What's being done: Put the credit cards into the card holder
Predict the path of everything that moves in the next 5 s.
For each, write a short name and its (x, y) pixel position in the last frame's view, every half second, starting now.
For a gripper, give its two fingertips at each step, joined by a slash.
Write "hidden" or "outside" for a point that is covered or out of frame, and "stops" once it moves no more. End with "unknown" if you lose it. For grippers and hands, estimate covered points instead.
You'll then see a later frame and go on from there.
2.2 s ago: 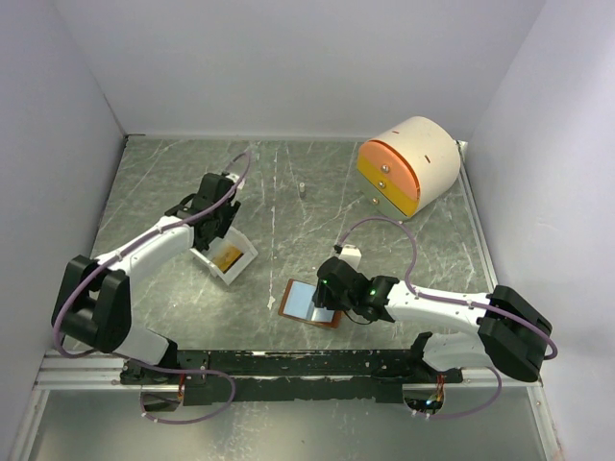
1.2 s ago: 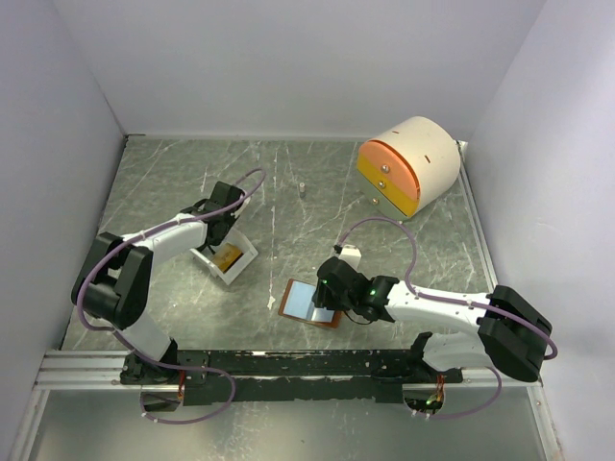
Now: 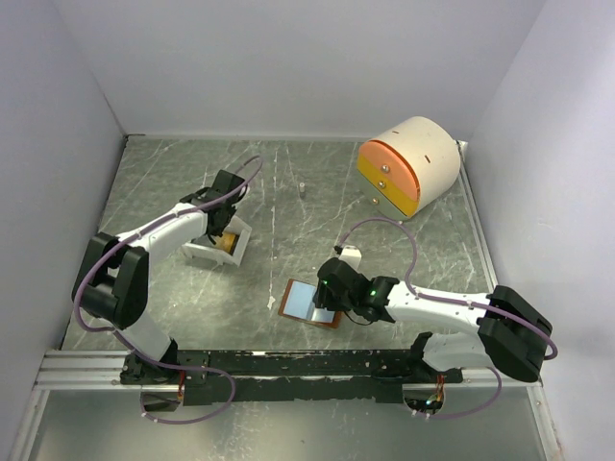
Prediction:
black credit card: hidden (207, 232) (219, 227) (264, 253) (305, 293) (310, 298) (314, 301) (316, 301) (319, 303) (321, 304) (323, 307)
robot's left gripper: (206, 226)/(206, 226) (211, 224)/(211, 224) (221, 214)/(221, 214) (261, 253)/(261, 253) (302, 285)/(302, 285) (308, 293)/(308, 293) (311, 295)/(311, 295) (314, 295)/(314, 295) (314, 296)/(314, 296) (316, 298)/(316, 298) (317, 301)/(317, 301)
robot's right gripper: (315, 299)/(327, 300) (315, 298)/(327, 299) (320, 297)/(331, 298) (328, 300)/(337, 301) (333, 303)/(339, 304) (333, 303)/(339, 304) (333, 303)/(339, 304) (336, 305)/(342, 306) stops

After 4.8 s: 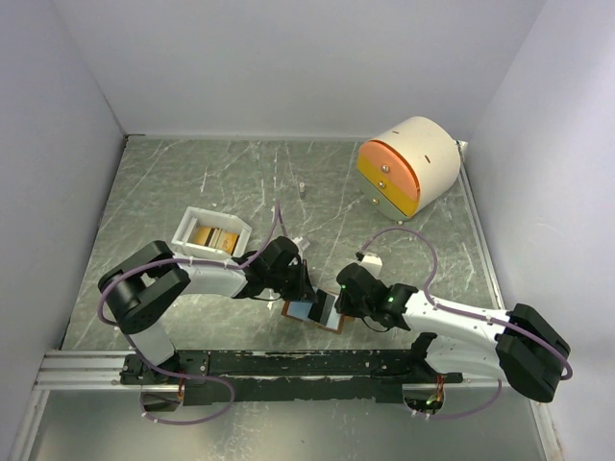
robot's left gripper: (317, 301)/(317, 301) (318, 301)/(318, 301) (314, 301)/(322, 300) (307, 297)/(319, 297) (313, 304)/(323, 303) (315, 306)/(325, 305) (312, 296)/(328, 297) (286, 257)/(300, 257) (209, 219)/(229, 223) (181, 224)/(196, 229) (183, 224)/(195, 228)
robot's right gripper: (336, 304)/(343, 305) (343, 308)/(350, 310) (340, 307)/(346, 309) (338, 307)/(344, 309) (337, 307)/(343, 309) (336, 307)/(342, 309) (338, 306)/(345, 308) (324, 296)/(331, 298) (316, 302)/(323, 303) stops

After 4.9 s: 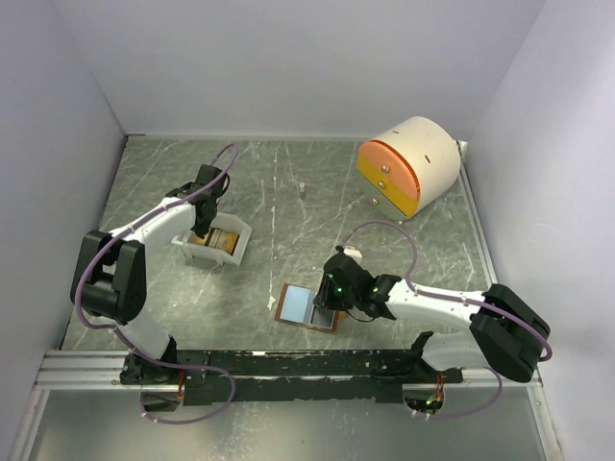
silver credit card: (217, 238) (217, 238) (217, 238) (216, 238) (213, 237) (212, 236) (209, 234) (209, 231) (245, 242) (274, 271) (281, 280)
robot's left gripper: (183, 224)/(195, 228) (186, 216)/(199, 221) (190, 222)/(201, 226) (189, 223)/(199, 227) (187, 223)/(193, 226) (190, 222)/(191, 223) (196, 216)/(196, 216) (203, 211)/(203, 211) (244, 232)/(244, 232) (267, 262)/(267, 262) (275, 271)/(275, 271)
robot's right gripper: (315, 301)/(321, 302) (315, 301)/(321, 302) (313, 301)/(320, 302) (313, 301)/(320, 302) (313, 299)/(319, 300) (313, 298)/(320, 299) (313, 299)/(320, 300) (308, 288)/(315, 289) (298, 280)/(303, 280) (292, 276)/(299, 278) (288, 274)/(290, 275)

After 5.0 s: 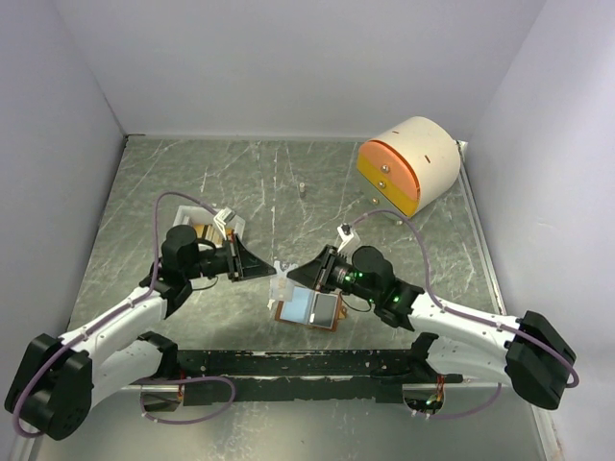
silver credit card: (282, 280) (294, 286) (312, 294) (322, 299) (321, 298) (319, 298) (317, 299) (316, 300) stops
robot's left gripper: (275, 271)/(275, 271) (269, 274)/(275, 272) (285, 299)/(285, 299) (288, 310)/(288, 310) (288, 315)/(288, 315) (286, 313)/(287, 313) (278, 310)/(278, 310) (278, 312)/(278, 312) (281, 314)/(281, 314) stops
robot's right gripper: (288, 274)/(290, 274) (299, 278)/(300, 278) (317, 286)/(318, 286) (328, 291)/(329, 291) (326, 291)/(327, 292) (326, 291)/(326, 291) (323, 291)/(324, 291) (322, 291)/(322, 292) (321, 292)/(322, 292) (321, 296)/(322, 297) (320, 298)/(321, 299)

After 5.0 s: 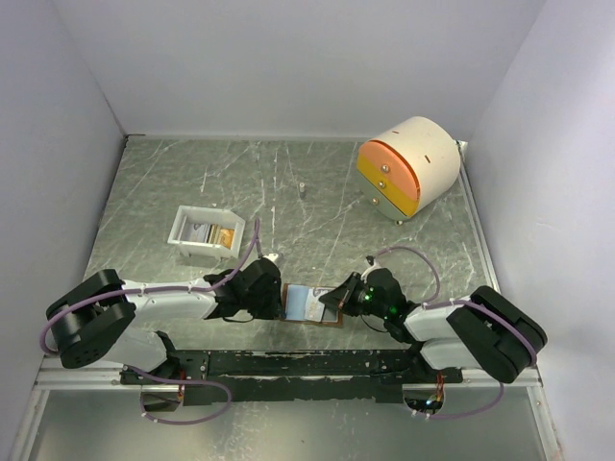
silver credit card: (315, 304) (316, 304) (313, 303) (311, 303) (310, 303) (305, 303) (302, 303) stops
robot's left gripper: (285, 316)/(285, 316) (286, 316)/(286, 316) (287, 316)/(287, 316) (288, 316)/(288, 316) (289, 315)/(289, 315) (290, 315)/(290, 315) (288, 315)/(288, 315) (282, 303)/(290, 303) (279, 301)/(290, 299) (283, 301)/(295, 299) (284, 302)/(297, 299)

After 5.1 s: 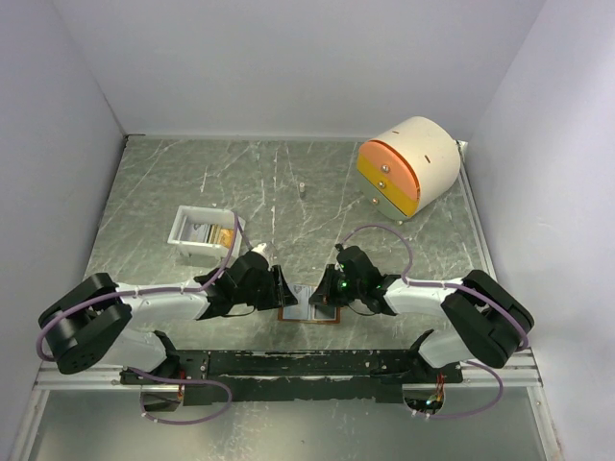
robot's left gripper: (284, 302)/(296, 300) (288, 303)/(299, 300) (296, 298)/(307, 296) (290, 292)/(302, 290) (283, 295)/(295, 293) (284, 299)/(296, 296) (288, 301)/(300, 298) (292, 301)/(303, 298) (294, 298)/(305, 295) (301, 294)/(311, 292) (317, 289)/(327, 287)
robot's right gripper: (309, 300)/(311, 301) (309, 300)/(311, 301) (318, 291)/(323, 292) (319, 291)/(322, 292) (314, 300)/(317, 300) (313, 301)/(315, 301) (311, 301)/(313, 301) (311, 301)/(313, 301) (312, 299)/(317, 300) (319, 290)/(325, 291) (340, 276)/(346, 277)

